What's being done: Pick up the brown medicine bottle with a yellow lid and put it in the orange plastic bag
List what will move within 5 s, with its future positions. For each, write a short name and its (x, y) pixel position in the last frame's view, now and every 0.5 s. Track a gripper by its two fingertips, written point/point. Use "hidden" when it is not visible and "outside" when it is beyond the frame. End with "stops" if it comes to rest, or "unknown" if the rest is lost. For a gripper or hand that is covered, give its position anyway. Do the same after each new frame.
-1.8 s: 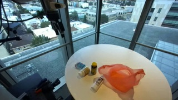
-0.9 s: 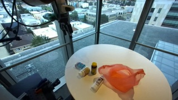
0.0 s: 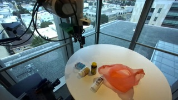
brown medicine bottle with yellow lid: (94, 68) (94, 68) (94, 68) (94, 68) (94, 68) (93, 65) (93, 61) (93, 58) (100, 56) (106, 54) (112, 62)
gripper: (81, 48)/(76, 43) (83, 50)/(77, 44) (88, 57)/(83, 51) (93, 63)/(88, 57) (95, 67)/(90, 61) (96, 69)/(92, 63) (95, 65)/(93, 62) (94, 54)/(91, 52) (99, 46)/(96, 44) (107, 50)/(104, 47) (113, 59)/(110, 54)

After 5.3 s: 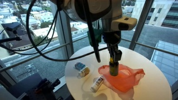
brown medicine bottle with yellow lid: (114, 67) (115, 73) (117, 69) (114, 71) (110, 73) (101, 78) (100, 79) (107, 77) (112, 75) (114, 76) (113, 78)
orange plastic bag: (122, 77) (122, 77) (122, 77) (121, 77) (120, 77) (114, 80) (114, 80) (116, 81) stops
gripper: (115, 64)/(112, 59) (117, 72)/(114, 66) (119, 67)/(116, 63) (117, 66)/(114, 62) (112, 71)/(110, 67) (102, 77)/(101, 72) (102, 78)/(100, 73) (108, 75)/(106, 70) (114, 72)/(112, 68) (116, 75)/(114, 70) (115, 78)/(113, 73)

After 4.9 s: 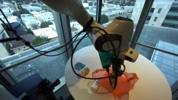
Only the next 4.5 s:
gripper: (115, 77)/(113, 72) (114, 79)/(112, 74) (115, 76)/(110, 66) (104, 60)/(99, 53) (88, 49)/(82, 44) (83, 44)/(77, 39) stops

